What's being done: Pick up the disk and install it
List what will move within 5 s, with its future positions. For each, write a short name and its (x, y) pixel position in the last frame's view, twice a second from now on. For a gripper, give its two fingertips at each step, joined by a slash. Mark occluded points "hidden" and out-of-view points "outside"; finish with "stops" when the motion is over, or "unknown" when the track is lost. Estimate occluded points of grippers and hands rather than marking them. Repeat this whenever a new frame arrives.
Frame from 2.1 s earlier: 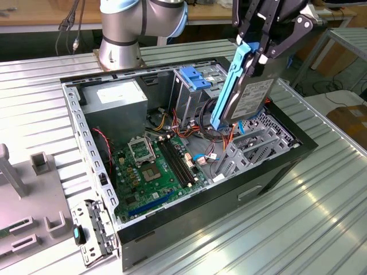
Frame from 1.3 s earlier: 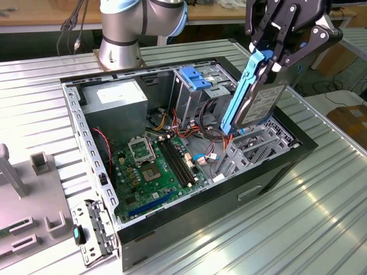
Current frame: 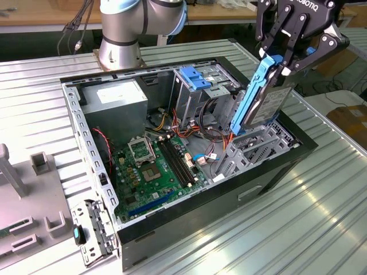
hard disk in blue caddy: (269, 95) (269, 99) (268, 102) (268, 105) (267, 111) (266, 114) (265, 116) (264, 118) (263, 121) stops
gripper: (264, 73)/(276, 83) (266, 77)/(277, 87) (266, 80)/(277, 90) (267, 84)/(277, 94) (266, 90)/(276, 100) (264, 94)/(274, 104) (264, 95)/(274, 105) (263, 97)/(273, 107) (262, 102)/(271, 112) stops

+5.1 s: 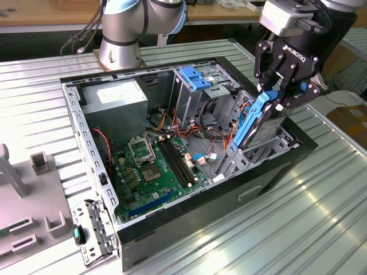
hard disk in blue caddy: (262, 124) (261, 126) (261, 128) (259, 131) (257, 133) (257, 136) (252, 143) (243, 155) stops
gripper: (261, 103)/(271, 113) (260, 105)/(270, 115) (260, 107)/(269, 117) (258, 111)/(267, 121) (256, 115)/(265, 125) (255, 118)/(263, 128) (254, 119)/(263, 129) (253, 118)/(264, 130) (262, 123)/(262, 124) (266, 122)/(266, 122) (266, 122)/(266, 122)

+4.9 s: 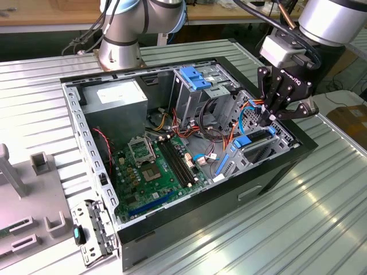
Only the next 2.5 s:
gripper: (266, 122)/(266, 122) (266, 122)/(266, 123) (267, 122)/(267, 122) (267, 122)/(268, 122) (268, 122)/(268, 122) (276, 118)/(277, 118)

